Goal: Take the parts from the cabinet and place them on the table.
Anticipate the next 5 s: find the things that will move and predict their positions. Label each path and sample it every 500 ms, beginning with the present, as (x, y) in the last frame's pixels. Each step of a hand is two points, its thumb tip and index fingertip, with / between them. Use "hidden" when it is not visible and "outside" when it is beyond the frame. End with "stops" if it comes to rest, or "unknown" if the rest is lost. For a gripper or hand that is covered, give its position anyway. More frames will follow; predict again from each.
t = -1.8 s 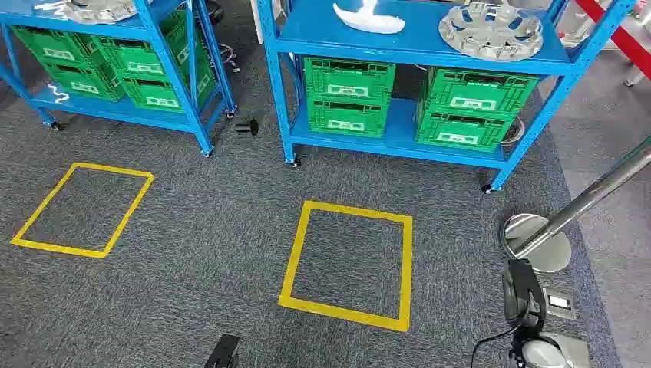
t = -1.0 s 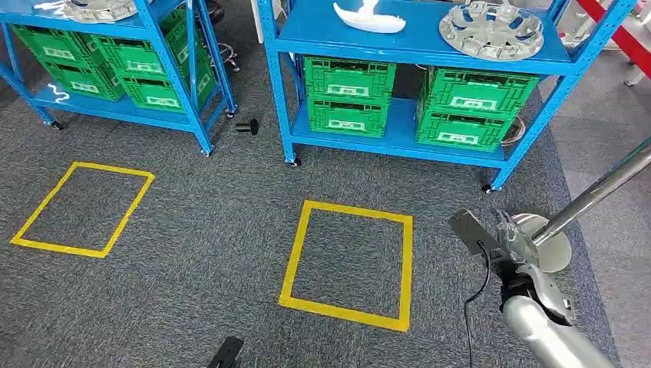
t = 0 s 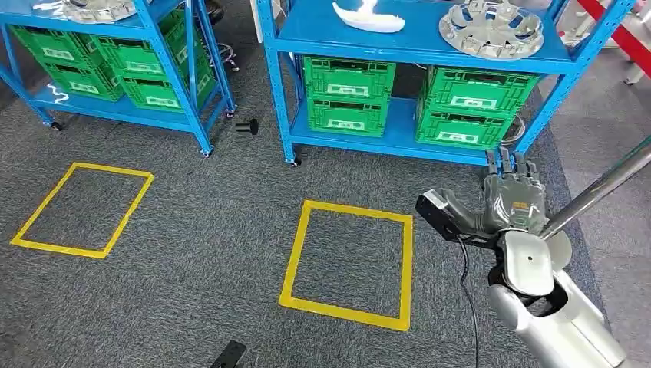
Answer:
grey round hubcap: (490, 32) (468, 30) (455, 32) (457, 44) (448, 59) (454, 67) (459, 80) (467, 93) (475, 112) (478, 129) (482, 143)
white curved plastic cover: (369, 20) (344, 22) (328, 25) (324, 37) (314, 50) (313, 57) (312, 69) (312, 80) (314, 96) (312, 111) (310, 125)
right robot hand: (445, 190)/(490, 151) (437, 192)/(482, 153) (428, 193)/(472, 154) (438, 196)/(482, 157) (432, 197)/(476, 158) (437, 198)/(481, 158) (420, 197)/(464, 156) (413, 199)/(456, 157) (420, 204)/(463, 163) (434, 210)/(479, 170) (451, 214)/(497, 176)

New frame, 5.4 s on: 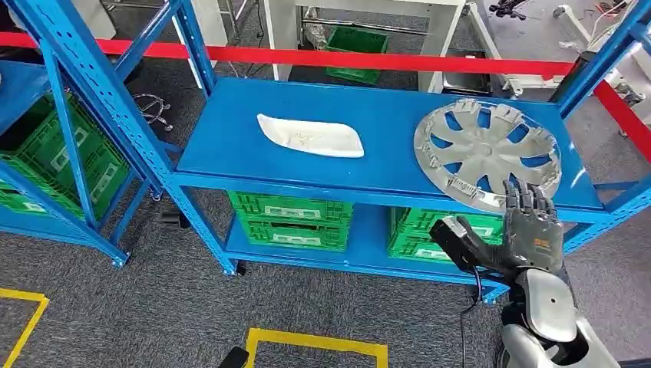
grey round hubcap: (487, 156) (474, 163) (484, 175) (478, 186) (489, 201) (485, 211) (482, 212) (483, 213) (486, 215) (490, 217) (496, 213)
white curved plastic cover: (312, 136) (292, 151) (297, 161) (285, 174) (288, 186) (280, 195) (277, 196) (280, 197) stops
right robot hand: (460, 217)/(508, 181) (459, 212)/(507, 177) (458, 211)/(506, 175) (459, 213)/(508, 178) (459, 214)/(507, 179) (459, 218)/(505, 185) (450, 226)/(487, 196) (439, 247)/(462, 215) (443, 253)/(462, 219) (447, 258)/(462, 224) (453, 259)/(464, 231)

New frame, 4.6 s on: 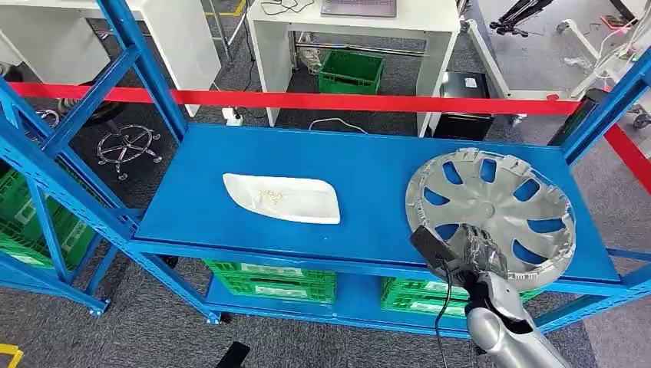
grey round hubcap: (490, 218) (497, 212) (511, 225) (491, 204) (472, 184) (422, 191) (371, 204) (326, 215) (304, 218) (281, 221) (272, 226)
right robot hand: (448, 259)/(462, 225) (455, 259)/(465, 233) (458, 258)/(469, 231) (449, 234)/(461, 213) (439, 210)/(454, 196) (425, 217)/(425, 200) (407, 231)/(392, 208) (392, 245)/(364, 216) (387, 259)/(355, 226) (381, 274)/(345, 236) (375, 281)/(338, 242)

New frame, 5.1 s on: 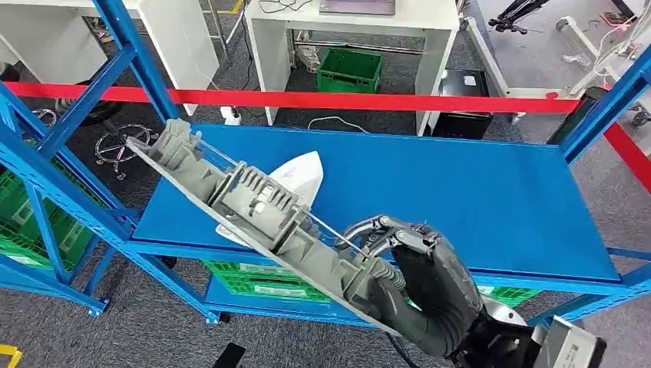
grey round hubcap: (271, 228) (259, 240) (261, 239) (264, 238) (267, 236) (272, 232) (280, 231) stops
white curved plastic cover: (274, 203) (275, 202) (271, 197) (268, 191) (268, 174) (271, 149) (298, 128) (291, 111) (306, 94) (314, 76) (320, 62)
right robot hand: (373, 283)/(337, 243) (360, 295)/(322, 252) (358, 294)/(321, 251) (356, 292)/(320, 250) (358, 288)/(323, 248) (363, 282)/(329, 244) (372, 282)/(337, 244) stops

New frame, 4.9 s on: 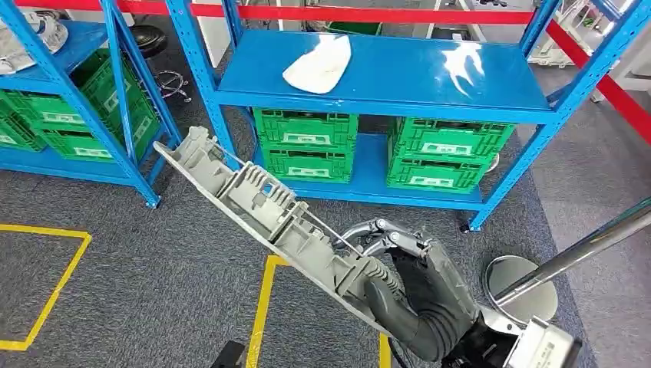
grey round hubcap: (281, 231) (283, 229) (285, 228) (291, 225) (295, 228) stops
white curved plastic cover: (318, 65) (324, 51) (330, 38) (332, 27) (337, 18) (340, 10) (334, 4) (336, 1) (339, 0) (346, 0) (350, 0)
right robot hand: (370, 284)/(337, 243) (372, 280)/(338, 241) (374, 277)/(340, 240) (378, 274)/(344, 238) (381, 276)/(347, 241) (383, 277)/(348, 242) (381, 274)/(346, 240) (385, 275)/(349, 241) (385, 276)/(349, 241) (386, 279)/(351, 242) (386, 284)/(354, 243)

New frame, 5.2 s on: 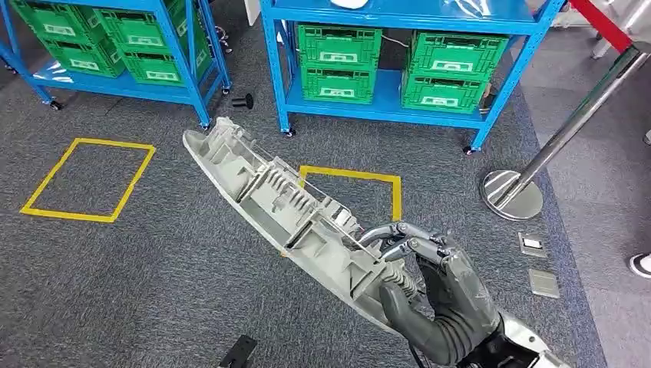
grey round hubcap: (299, 225) (299, 231) (280, 240) (256, 250) (247, 251) (254, 253) (278, 237) (289, 231) (290, 235) (296, 234) (297, 234)
white curved plastic cover: (351, 0) (393, 0) (464, 5) (542, 11) (639, 47) hidden hidden hidden hidden hidden hidden
right robot hand: (387, 286)/(355, 243) (383, 289)/(351, 246) (368, 298)/(334, 254) (349, 309)/(314, 263) (343, 310)/(307, 265) (343, 310)/(308, 265) (359, 296)/(329, 251) (364, 292)/(336, 245) (366, 297)/(337, 250) (369, 298)/(339, 251) (372, 297)/(342, 251)
human hand: outside outside outside outside outside (1, 90)/(61, 88) (80, 26)/(135, 37) (160, 3)/(202, 22) (261, 3)/(295, 15) (346, 9)/(379, 23) (442, 17)/(473, 39)

